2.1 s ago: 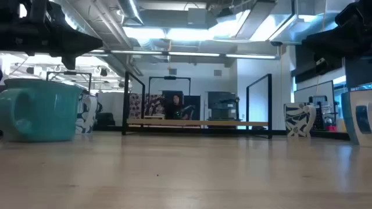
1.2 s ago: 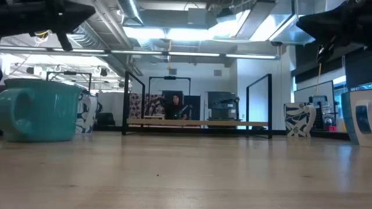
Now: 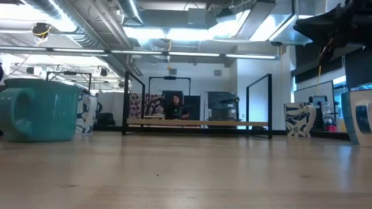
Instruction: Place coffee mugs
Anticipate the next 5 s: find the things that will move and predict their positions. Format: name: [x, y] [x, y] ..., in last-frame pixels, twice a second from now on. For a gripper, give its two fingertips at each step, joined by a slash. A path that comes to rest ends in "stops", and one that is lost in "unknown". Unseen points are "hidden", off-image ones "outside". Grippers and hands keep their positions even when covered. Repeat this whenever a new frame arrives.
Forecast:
white mug with blue floral pattern: [82, 114] [82, 114] [82, 114] [82, 114] [82, 114] [82, 114] [83, 105] [99, 56] [126, 36] [155, 52] [161, 81]
robot's left gripper: outside [127, 20]/[130, 15] [103, 46]/[109, 44] [81, 70]/[88, 71] [69, 89]/[76, 90] [64, 105]/[71, 106] [69, 106]/[69, 107] [93, 51]/[93, 51] [142, 20]/[142, 19] [162, 46]/[163, 46] [155, 81]/[155, 81]
robot's right gripper: [295, 24]/[294, 27] [287, 29]/[286, 32] [279, 37]/[278, 40] [279, 38]/[278, 40] [278, 38]/[278, 41] [278, 38]/[278, 41] [278, 39]/[278, 42] [278, 39]/[278, 42] [278, 39]/[278, 42] [277, 45]/[277, 48] [275, 56]/[275, 59]

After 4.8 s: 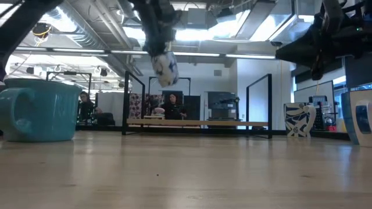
white mug with blue floral pattern: [165, 69] [157, 94] [154, 101] [154, 103] stops
robot's left gripper: [160, 70]/[160, 69] [154, 93]/[154, 93] [150, 97]/[150, 97] [150, 98]/[151, 98] [149, 98]/[150, 98] [164, 78]/[165, 78] [181, 35]/[182, 32] [169, 15]/[170, 10] [142, 20]/[141, 13] [133, 39]/[132, 33] [136, 37]/[134, 32]
robot's right gripper: [276, 54]/[276, 56] [275, 57]/[275, 59] [275, 57]/[275, 59] [275, 57]/[275, 59] [275, 57]/[275, 60] [275, 54]/[275, 56] [272, 45]/[272, 47] [290, 34]/[291, 37] [333, 46]/[337, 51] [345, 80]/[366, 83] [343, 108]/[356, 108]

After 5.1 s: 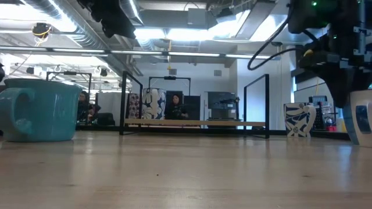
blue and white mug: [367, 118] [331, 115] [261, 110] [230, 113] [228, 115] [229, 115] [229, 115] [227, 115] [224, 116] [220, 108] [200, 82]
robot's right gripper: [341, 109]/[351, 109] [309, 101]/[309, 101] [233, 89]/[233, 89] [216, 105]/[216, 105] [213, 107]/[217, 108] [231, 42]/[244, 49] [238, 59]/[254, 69] [236, 95]/[252, 101] [230, 114]/[242, 117] [235, 116]/[237, 116] [206, 76]/[208, 77]

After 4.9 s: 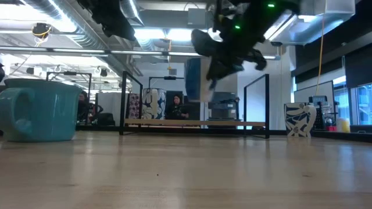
blue and white mug: [202, 80] [193, 90] [184, 101] [181, 103] stops
robot's right gripper: [208, 79]/[210, 79] [197, 82]/[198, 82] [184, 98]/[186, 99] [181, 103]/[184, 103] [174, 102]/[180, 104] [175, 78]/[186, 82] [216, 42]/[226, 48] outside/[257, 14] outside outside outside

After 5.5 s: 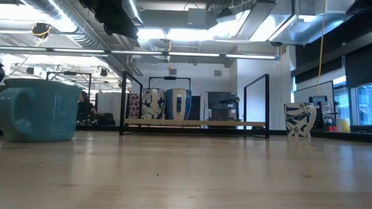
orange and white mug: hidden hidden [320, 88] [294, 102] [268, 116] [262, 116] [260, 116] stops
robot's right gripper: outside outside [298, 82]/[298, 82] [267, 106]/[267, 106] [252, 112]/[253, 112] [247, 110]/[256, 112] [247, 54]/[259, 62] [311, 49]/[317, 57] [304, 86]/[306, 92] [281, 93]/[285, 97] [273, 112]/[278, 113]

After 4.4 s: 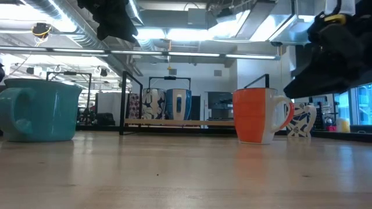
orange and white mug: [260, 116] [260, 116] [255, 116] [225, 74] [214, 80] [206, 92] [205, 102] [206, 105] [204, 105] stops
robot's right gripper: [284, 92]/[287, 97] [275, 110]/[279, 112] [274, 111]/[274, 111] [238, 70]/[239, 70] [205, 71]/[207, 71] [209, 85]/[211, 85] [205, 100]/[207, 100] [202, 103]/[205, 104] [201, 104]/[204, 104] [199, 105]/[205, 106] [197, 87]/[209, 89]

